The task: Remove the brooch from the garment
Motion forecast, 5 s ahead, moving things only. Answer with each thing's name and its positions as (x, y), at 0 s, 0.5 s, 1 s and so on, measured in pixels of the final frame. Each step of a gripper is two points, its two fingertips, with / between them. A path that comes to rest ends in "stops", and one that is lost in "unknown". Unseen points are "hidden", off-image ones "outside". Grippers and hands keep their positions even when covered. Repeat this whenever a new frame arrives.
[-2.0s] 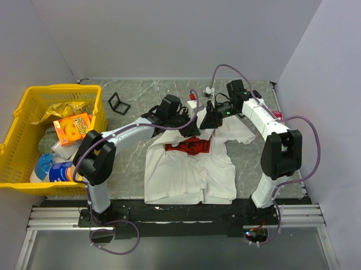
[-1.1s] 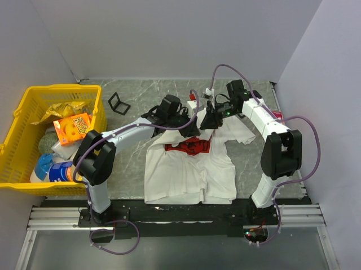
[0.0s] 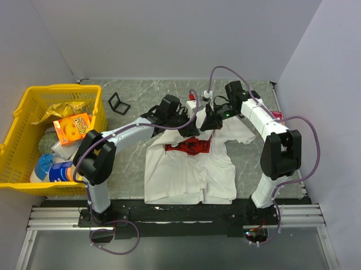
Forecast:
robot's left gripper: (199, 133)/(199, 134) (198, 134)/(199, 135) (198, 133)/(199, 136) (198, 133)/(200, 136) (198, 133)/(199, 136) (198, 134)/(199, 135) (198, 134)/(199, 135) (197, 134)/(199, 136) (194, 131)/(198, 137) (190, 128)/(194, 134) (192, 134)/(192, 134)

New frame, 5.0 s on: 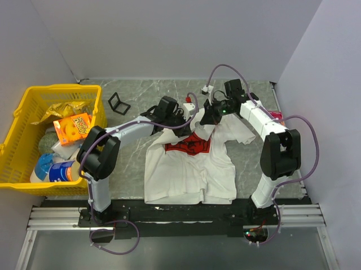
small round white brooch: (199, 125) (197, 122) (197, 116) (198, 124) (195, 128) (193, 131) (193, 132) stops
robot's left gripper: (192, 134)/(192, 134) (192, 134)/(192, 134) (191, 132)/(193, 135) (185, 122)/(190, 130) (189, 129)/(191, 136) stops
robot's right gripper: (201, 123)/(201, 123) (199, 119)/(199, 119) (199, 113)/(199, 113) (199, 121)/(199, 121) (193, 128)/(193, 128) (193, 128)/(193, 128) (192, 129)/(192, 129) stops

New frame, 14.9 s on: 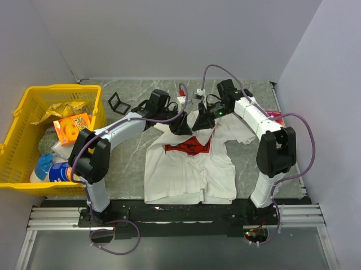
robot's left gripper: (190, 130)/(191, 133) (185, 126)/(188, 131) (175, 115)/(183, 123) (173, 114)/(182, 122) stops
robot's right gripper: (192, 130)/(192, 130) (192, 129)/(192, 129) (195, 126)/(195, 126) (209, 110)/(209, 110) (232, 95)/(232, 95) (239, 100)/(239, 100) (240, 101)/(240, 101) (244, 101)/(244, 101) (243, 103)/(243, 103) (243, 104)/(243, 104) (243, 107)/(243, 107)

